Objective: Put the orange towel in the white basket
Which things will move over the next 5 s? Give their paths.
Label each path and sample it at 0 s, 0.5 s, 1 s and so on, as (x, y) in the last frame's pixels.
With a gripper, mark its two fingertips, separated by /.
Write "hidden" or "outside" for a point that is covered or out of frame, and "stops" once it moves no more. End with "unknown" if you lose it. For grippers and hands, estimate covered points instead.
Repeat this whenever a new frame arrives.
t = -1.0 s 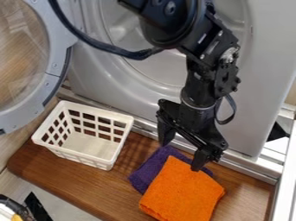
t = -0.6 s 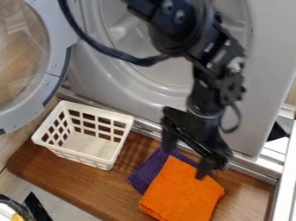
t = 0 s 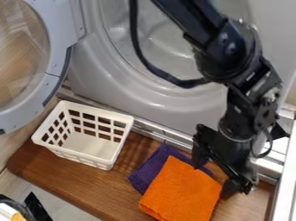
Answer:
orange towel: (181, 193) (182, 193) (183, 193) (181, 192) (180, 193) (175, 191) (177, 182) (176, 159) (147, 135) (121, 117) (103, 124)
black robot gripper: (196, 168)/(224, 198) (202, 174)/(225, 204) (207, 183)/(228, 211) (208, 187)/(221, 203) (209, 190)/(215, 200) (205, 179)/(212, 188) (199, 155)/(206, 166) (186, 124)/(194, 133) (156, 99)/(164, 108) (128, 81)/(135, 89) (104, 90)/(111, 96)

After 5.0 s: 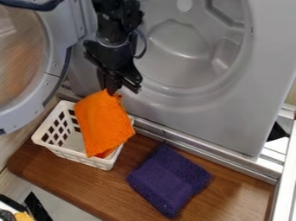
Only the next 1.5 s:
orange towel: (103, 124) (100, 130) stops
black robot gripper: (104, 90)/(111, 96) (99, 101)/(108, 107) (98, 101)/(115, 112) (96, 101)/(122, 117)

